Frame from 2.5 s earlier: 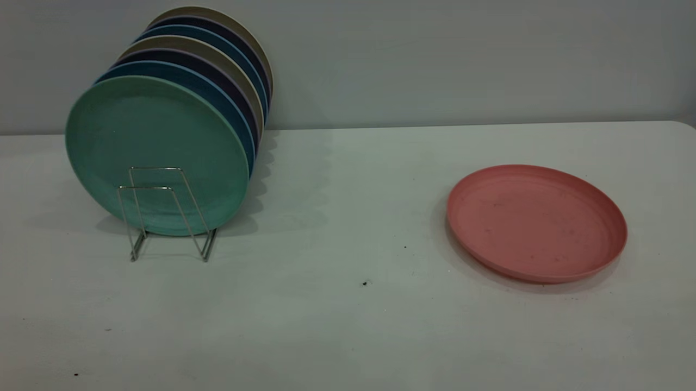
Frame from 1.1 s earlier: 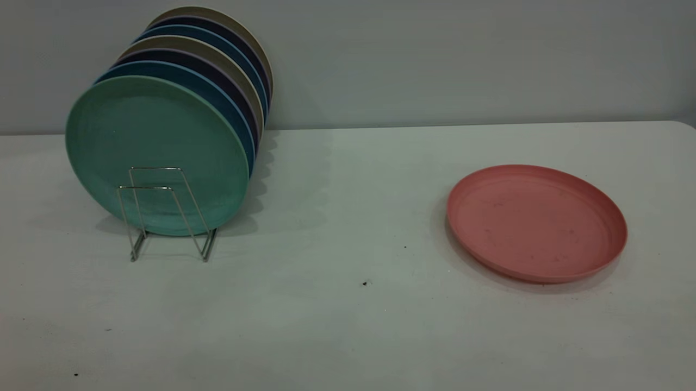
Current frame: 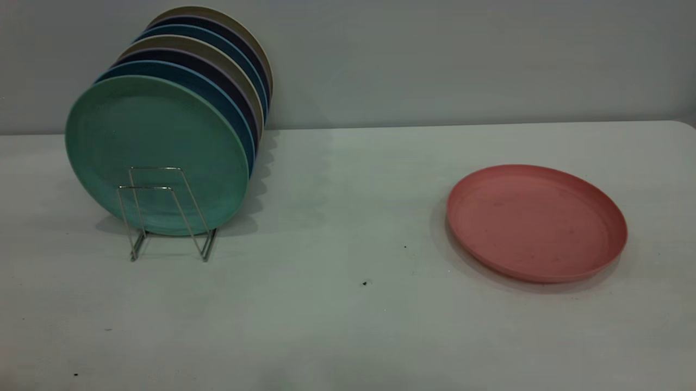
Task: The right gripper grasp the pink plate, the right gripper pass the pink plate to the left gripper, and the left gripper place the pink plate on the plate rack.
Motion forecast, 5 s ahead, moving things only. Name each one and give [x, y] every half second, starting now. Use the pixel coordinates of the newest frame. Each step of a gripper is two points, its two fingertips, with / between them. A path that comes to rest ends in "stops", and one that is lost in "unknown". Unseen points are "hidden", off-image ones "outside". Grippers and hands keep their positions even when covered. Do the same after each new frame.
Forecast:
pink plate: [537, 223] [537, 223] [537, 223] [537, 223] [537, 223] [536, 223] [527, 221] [479, 191] [452, 174] [443, 175] [372, 143]
robot's left gripper: outside outside/[16, 37] [142, 57]/[179, 47] [306, 128]/[343, 128] [333, 144]/[370, 147] [330, 140]/[368, 144] [331, 140]/[369, 144] [337, 128]/[377, 127] [341, 138]/[382, 132] [360, 156]/[385, 147] [371, 151]/[373, 151]
robot's right gripper: outside [623, 164]/[678, 161] [644, 151]/[684, 161] [623, 188]/[652, 206] [611, 211]/[637, 229] [593, 222]/[612, 235] [601, 227]/[602, 227] [545, 203]/[546, 204] [517, 189]/[518, 189] [515, 187]/[516, 188] [506, 132]/[512, 143]

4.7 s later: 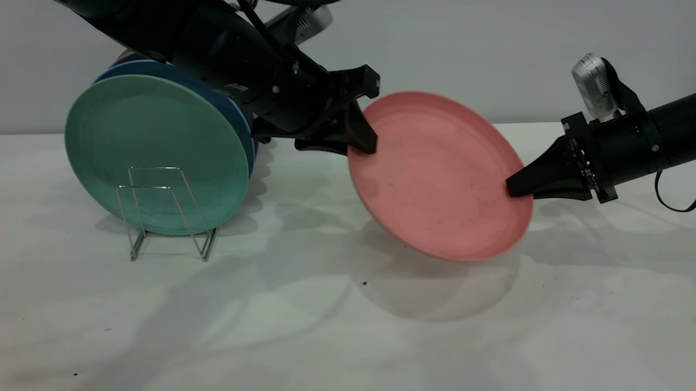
pink plate: [440, 176] [334, 124] [228, 72] [127, 46] [85, 56] [88, 73] [99, 81] [108, 84] [116, 87] [122, 93] [131, 104]
robot's left gripper: [367, 152]/[376, 149] [373, 149]/[375, 148] outside outside outside outside outside outside outside [118, 3]/[118, 6] [122, 6]/[121, 17]
robot's right gripper: [508, 188]/[509, 189] [528, 58]/[538, 77] outside outside outside outside outside stops

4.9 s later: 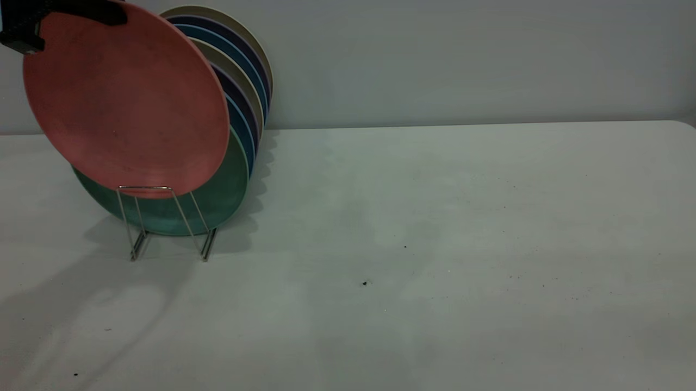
pink plate: [126, 99] [138, 112] [137, 113] [139, 134] [145, 168] [148, 175] stops
robot's left gripper: [122, 9]/[121, 15] outside/[119, 19] outside/[119, 19] outside/[71, 28] outside outside outside outside outside outside outside

